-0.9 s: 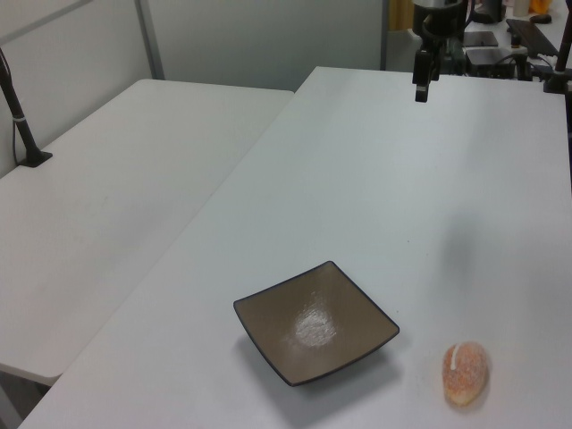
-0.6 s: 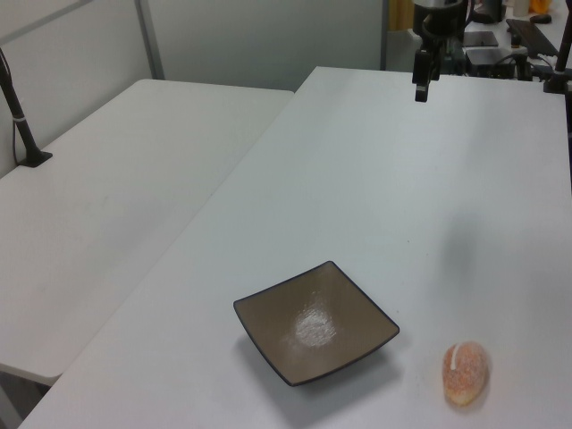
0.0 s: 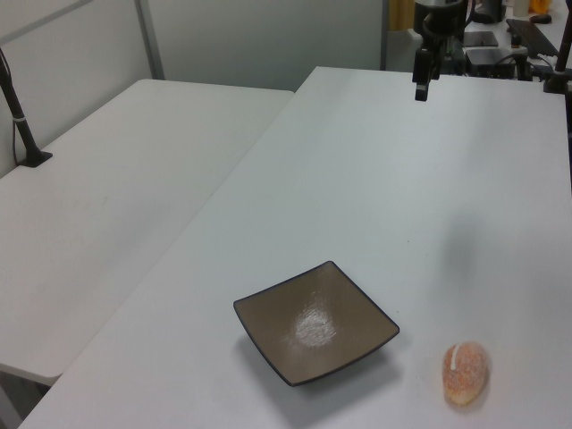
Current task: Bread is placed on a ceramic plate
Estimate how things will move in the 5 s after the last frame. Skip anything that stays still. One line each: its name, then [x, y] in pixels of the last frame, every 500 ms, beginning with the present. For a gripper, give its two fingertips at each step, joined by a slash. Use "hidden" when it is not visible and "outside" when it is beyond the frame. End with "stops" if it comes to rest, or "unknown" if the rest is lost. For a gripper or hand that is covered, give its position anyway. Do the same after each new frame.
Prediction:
orange sugared bread: [465, 373] [465, 373] [465, 373] [465, 373] [465, 373] [465, 373] [468, 373] [466, 374] [432, 350] [385, 305] [354, 304]
gripper: [433, 80]/[421, 100] [421, 110]/[419, 135] [445, 180]/[465, 213] [446, 243]/[490, 270] [448, 288]/[502, 312] [448, 329]/[504, 352] [446, 349]/[498, 369] [458, 357]/[479, 366] [436, 341]/[449, 349] [393, 298]/[401, 308] [363, 295]/[367, 307]

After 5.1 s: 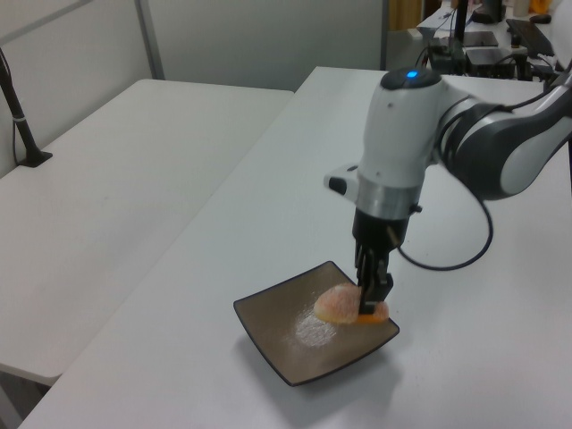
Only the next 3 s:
orange sugared bread: [350, 305] [333, 318] [330, 320] [325, 332] stops
gripper: [361, 299]/[365, 311] [355, 294]/[365, 330] [351, 283]/[360, 320] [394, 215]/[399, 250] [418, 133]/[409, 161] [429, 83]/[413, 101] [429, 84]/[414, 99]

